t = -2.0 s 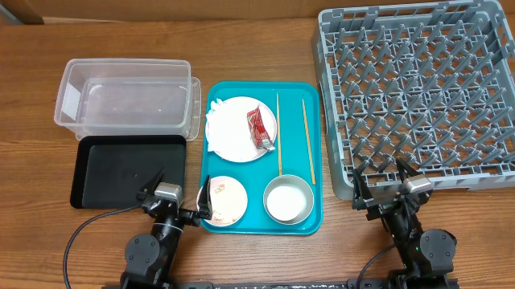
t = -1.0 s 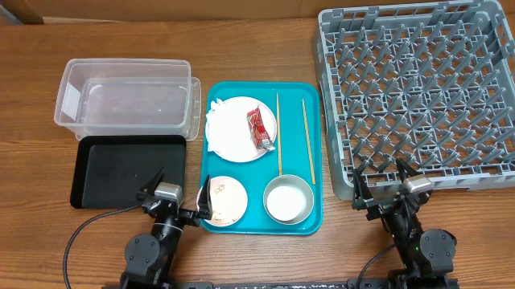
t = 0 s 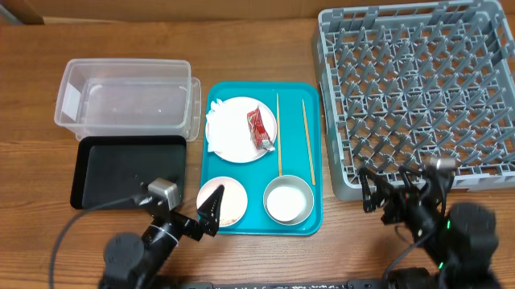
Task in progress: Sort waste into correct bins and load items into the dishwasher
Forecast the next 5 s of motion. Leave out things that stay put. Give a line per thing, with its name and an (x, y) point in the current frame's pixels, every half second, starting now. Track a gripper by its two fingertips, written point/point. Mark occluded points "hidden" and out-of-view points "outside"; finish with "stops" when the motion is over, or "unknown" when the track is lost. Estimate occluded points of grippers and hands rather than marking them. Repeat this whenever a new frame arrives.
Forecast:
white cup: (285, 202) (285, 202) (285, 202) (284, 197) (281, 169) (274, 158) (265, 178) (270, 217) (280, 210) (286, 206) hidden
grey bowl: (288, 199) (288, 199) (288, 199) (288, 199) (288, 199) (288, 199) (287, 202) (284, 210) (286, 208) stops
robot's left gripper: (184, 171)/(222, 186) (239, 177)/(269, 191) (259, 188)/(292, 203) (270, 197)/(270, 197) (274, 142)/(274, 142) (274, 151)/(274, 151) (275, 149)/(272, 158) (273, 145)/(275, 154) (260, 167)/(274, 169) (269, 187)/(295, 205) (271, 184)/(297, 201)
robot's right gripper: (362, 167)/(399, 166) (341, 140)/(374, 145) (337, 139)/(369, 144) (337, 140)/(369, 144) (326, 137)/(352, 134) (281, 166)/(291, 141) (285, 158)/(293, 143) (325, 147)/(341, 137) (325, 147)/(344, 136) stops

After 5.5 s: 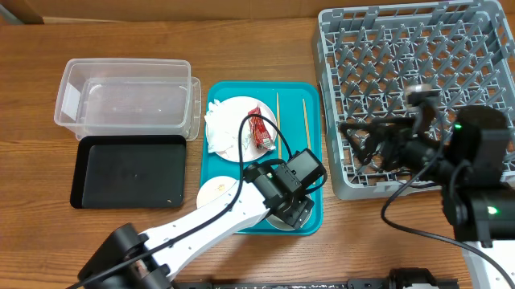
white cup: hidden hidden (340, 138) (368, 160) hidden hidden (360, 168) stops
pink bowl: (222, 201) (222, 201) (222, 201) (222, 201) (222, 201) (222, 201) (222, 201) (222, 201) (213, 193) (187, 169) (167, 148)
rice leftovers: (224, 203) (224, 203) (224, 203) (224, 203) (224, 203) (224, 203) (224, 203) (224, 203) (213, 196) (183, 175) (158, 172)
robot's left gripper: (271, 194)/(299, 212) (275, 203)/(290, 213) (313, 143)/(331, 154) (349, 153)/(365, 165) (326, 150)/(359, 176) (185, 117)/(233, 117) (200, 175)/(235, 177) (231, 197)/(256, 199) (246, 200)/(247, 200) (221, 154)/(222, 154) (162, 136)/(162, 136)
robot's right gripper: (344, 125)/(374, 121) (359, 122)/(388, 124) (370, 114)/(401, 121) (394, 99)/(425, 113) (392, 103)/(422, 117) (316, 155)/(346, 155) (296, 155)/(328, 153) (304, 148)/(336, 149) stops

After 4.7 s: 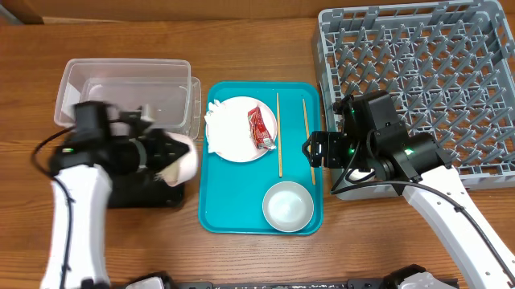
pink bowl: (177, 159) (160, 141) (157, 140) (186, 161) (216, 182) (236, 196) stops
red wrapper: (259, 128) (259, 128) (259, 128) (259, 128) (259, 128) (259, 128) (259, 128) hidden hidden hidden (163, 108)
rice leftovers: (171, 167) (149, 175) (150, 173) (151, 170) stops
robot's left gripper: (186, 148)/(186, 148) (153, 130)/(153, 130) (150, 133)/(150, 133) (171, 146)/(171, 146) (234, 183)/(234, 183) (241, 183)/(261, 184) (249, 141)/(270, 140) (231, 113)/(231, 113) (159, 100)/(193, 87) (224, 119)/(252, 122) (240, 142)/(240, 142)

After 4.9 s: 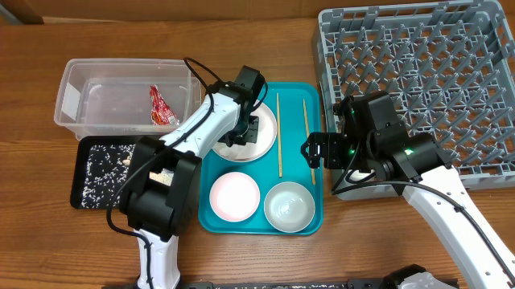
crumpled white napkin: (224, 128) (206, 118) hidden hidden hidden (144, 97) stops
robot's left gripper: (237, 138)/(239, 138) (225, 98)/(225, 98) (139, 84)/(169, 74) (174, 108)/(219, 104) (158, 135)/(209, 133) (139, 158)/(193, 156) (136, 162)/(191, 160) (136, 149)/(191, 146) (135, 139)/(186, 142) (148, 162)/(195, 169) (165, 167)/(207, 177)
robot's right gripper: (303, 150)/(338, 152) (304, 152)/(339, 154) (304, 152)/(339, 154) (304, 152)/(339, 154) (292, 158)/(318, 156) (284, 169)/(313, 163) (279, 168)/(317, 161) stops

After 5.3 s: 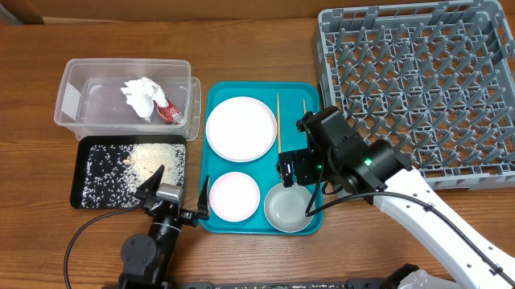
grey bowl: (289, 207) (289, 207) (286, 207) (298, 174) (344, 146) (398, 121) (451, 96) (450, 91) (420, 106) (413, 109) (413, 109)
pink bowl: (234, 197) (234, 197) (234, 197) (234, 197) (234, 197) (234, 197) (234, 197) (234, 197) (234, 197) (234, 197) (252, 184)
robot's right gripper: (279, 169)/(317, 162) (280, 173)/(317, 166) (300, 206)/(318, 203) (325, 177)/(326, 177) (424, 103)/(425, 103) (469, 116)/(469, 116) (468, 104)/(469, 104) (459, 107)/(460, 107) (380, 122)/(404, 123) (249, 187)/(272, 185) (270, 199)/(270, 199)

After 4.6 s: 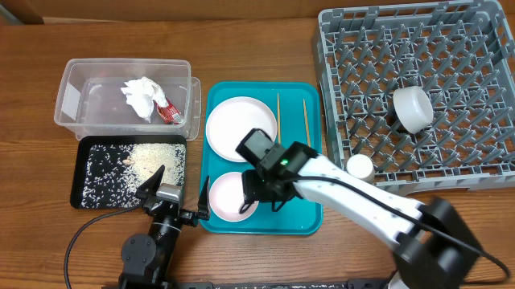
pink bowl: (234, 197) (257, 181) (369, 88) (470, 70) (499, 76) (473, 88) (446, 103) (441, 105) (437, 106) stops
wooden chopstick: (278, 135) (278, 135) (278, 135) (278, 135) (278, 135) (278, 135) (278, 135) (278, 135) (278, 135) (284, 136) (290, 136)
robot's right gripper: (249, 194)/(270, 193) (281, 191)/(281, 191) (406, 94)/(406, 94) (513, 97)/(513, 97) (504, 105)/(505, 105) (481, 105)/(484, 106) (424, 90)/(453, 94) (285, 128)/(306, 125) (279, 164)/(289, 165) (283, 165)/(288, 165) (295, 153)/(296, 153)

